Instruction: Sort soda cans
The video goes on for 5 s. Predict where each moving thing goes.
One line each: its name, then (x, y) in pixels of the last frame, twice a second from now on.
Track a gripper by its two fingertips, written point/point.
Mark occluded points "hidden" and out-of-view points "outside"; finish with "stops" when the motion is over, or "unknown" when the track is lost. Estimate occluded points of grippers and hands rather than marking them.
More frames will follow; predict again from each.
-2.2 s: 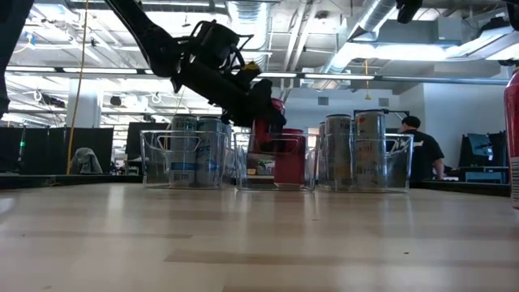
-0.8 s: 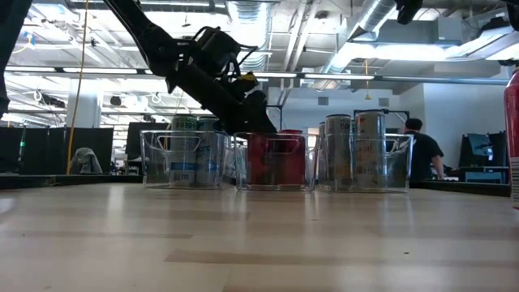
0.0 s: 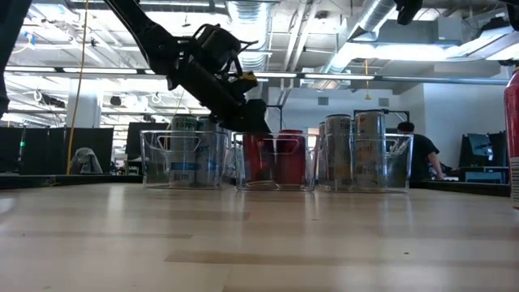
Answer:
red Coca-Cola can: (517, 140) (517, 140) (517, 140) (517, 140) (517, 140) (517, 140) (517, 140) (512, 140) (486, 126) (430, 99) (371, 101)
robot's left gripper: (252, 137)/(269, 142) (256, 129)/(274, 134) (252, 105)/(267, 107) (234, 86)/(245, 76) (232, 79)/(239, 66) (239, 62)/(247, 46) (238, 64)/(246, 48) (228, 49)/(234, 28) (223, 38)/(227, 14) (222, 41)/(226, 18) (221, 44)/(225, 24)
robot's right gripper: outside outside outside outside (422, 1)/(440, 54) outside outside outside (493, 98)/(508, 113) (411, 62)/(429, 82) (306, 48)/(326, 69)

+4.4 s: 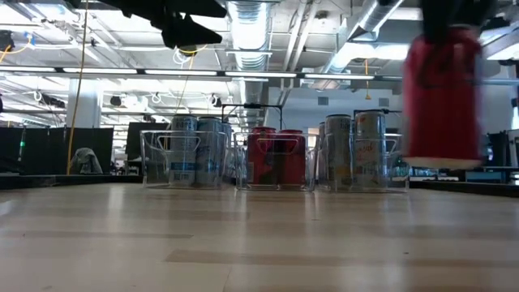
red Coca-Cola can: (442, 98) (383, 100) (323, 102) (302, 124) (297, 149) (293, 150) (295, 155) stops
robot's left gripper: (223, 39)/(227, 16) (221, 43)/(226, 22) (218, 48)/(224, 33) (217, 50)/(224, 36) (217, 51)/(223, 37) (216, 52)/(222, 39) (212, 58)/(220, 48) (176, 65)/(186, 64) (154, 67)/(167, 65) stops
robot's right gripper: (429, 63)/(447, 83) (319, 44)/(339, 68) (289, 71)/(307, 85) (292, 102)/(311, 112) (289, 133)/(307, 140) (278, 127)/(304, 138) (265, 103)/(289, 113) (246, 114)/(261, 120) (248, 128)/(248, 128) (249, 139)/(249, 139) (254, 151)/(254, 151)

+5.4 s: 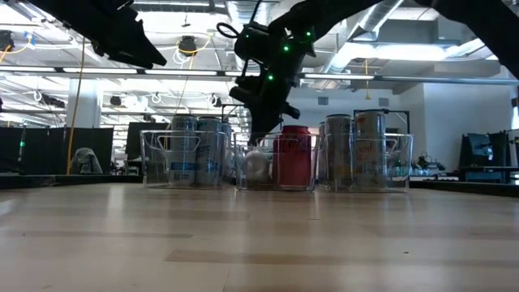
red Coca-Cola can: (294, 157) (294, 157) (294, 157) (294, 157) (293, 157) (292, 157) (303, 155) (334, 143) (357, 133) (371, 127) (371, 127)
red Coca-Cola can: (287, 159) (287, 159) (287, 159) (287, 159) (287, 159) (286, 159) (294, 157) (312, 151) (323, 145) (330, 141) (330, 141)
clear plastic bin: (275, 162) (275, 162) (275, 162) (275, 162) (275, 162) (276, 162) (283, 160) (305, 148) (314, 142) (319, 139) (319, 139)
robot's left gripper: (154, 66)/(167, 63) (154, 66)/(167, 63) (155, 65)/(167, 64) (146, 77)/(159, 75) (152, 73)/(164, 68) (153, 70)/(166, 65) (154, 69)/(166, 64) (155, 68)/(168, 61) stops
robot's right gripper: (253, 150)/(253, 150) (242, 112)/(244, 113) (255, 117)/(264, 120) (257, 117)/(261, 119) (264, 149)/(272, 146) (265, 149)/(266, 149) (275, 146)/(275, 146) (296, 113)/(296, 113) (274, 51)/(274, 70) (324, 78)/(343, 91) (307, 80)/(352, 101)

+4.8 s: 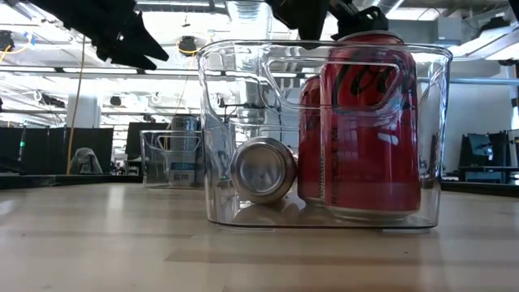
red Coca-Cola can: (264, 170) (264, 170) (264, 170) (264, 170) (264, 170) (264, 170) (264, 170) (264, 170) (266, 170) (273, 170) (277, 170)
red Coca-Cola can: (330, 141) (330, 141) (330, 141) (330, 141) (330, 141) (330, 141) (320, 113) (311, 86) (316, 64) (377, 68) (436, 99)
robot's left gripper: (158, 67)/(169, 59) (159, 62)/(169, 56) (159, 62)/(169, 56) (159, 63)/(169, 56) (159, 63)/(169, 56) (159, 63)/(169, 56) (161, 64)/(169, 56) (163, 60)/(172, 51) (171, 68)/(180, 61) (184, 60)/(182, 43) (204, 62)/(206, 43)
robot's right gripper: (311, 70)/(353, 94) (296, 73)/(343, 99) (257, 53)/(303, 95) (262, 55)/(302, 97) (307, 78)/(347, 103) (309, 121)/(350, 131) (314, 135)/(347, 141) (313, 107)/(338, 119) (297, 38)/(322, 63) outside/(359, 21) (429, 94)/(453, 97)

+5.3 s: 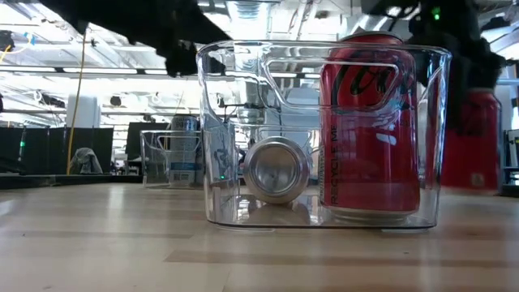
red Coca-Cola can: (277, 170) (275, 170) (275, 170) (276, 170) (274, 170) (272, 170) (267, 168) (262, 151) (276, 90) (289, 28) hidden
red Coca-Cola can: (370, 127) (370, 127) (370, 127) (370, 127) (359, 129) (348, 130) (302, 130) (224, 128) stops
red Coca-Cola can: (469, 142) (477, 152) stops
clear plastic bin: (319, 139) (319, 139) (319, 139) (319, 139) (309, 140) (299, 141) (266, 142) (213, 142) stops
robot's left gripper: (225, 70)/(233, 47) (254, 89)/(269, 63) (264, 113)/(292, 86) (254, 134)/(300, 105) (254, 168)/(304, 154) (257, 167)/(306, 156) (243, 176)/(288, 177) (245, 181)/(275, 186) (285, 116)/(315, 114) (308, 24)/(340, 17) outside
robot's right gripper: (451, 139)/(476, 138) (462, 158)/(490, 153) (426, 128)/(458, 130) (418, 84)/(443, 97) (441, 98)/(460, 107) (439, 96)/(458, 106) (450, 89)/(464, 102) (451, 88)/(465, 101) (449, 89)/(464, 102) (409, 59)/(423, 82) outside/(369, 25)

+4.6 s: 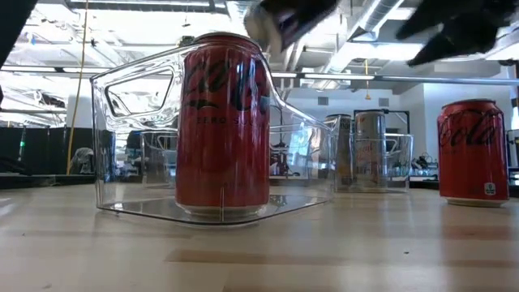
red Coca-Cola can: (292, 15) hidden hidden hidden hidden hidden hidden (317, 38) (317, 31) (312, 24) (263, 58)
robot's left gripper: (308, 8)/outside outside outside outside outside outside (289, 23)/(297, 3) (307, 19)/outside (316, 23)/outside (309, 27)/(318, 6) (254, 41)/(261, 27)
robot's right gripper: (397, 48)/(410, 74) outside/(363, 16) outside outside outside (318, 3)/(319, 25) (312, 51)/(316, 68) (313, 60)/(316, 76) (312, 49)/(314, 66) (311, 36)/(313, 63) outside/(313, 42)

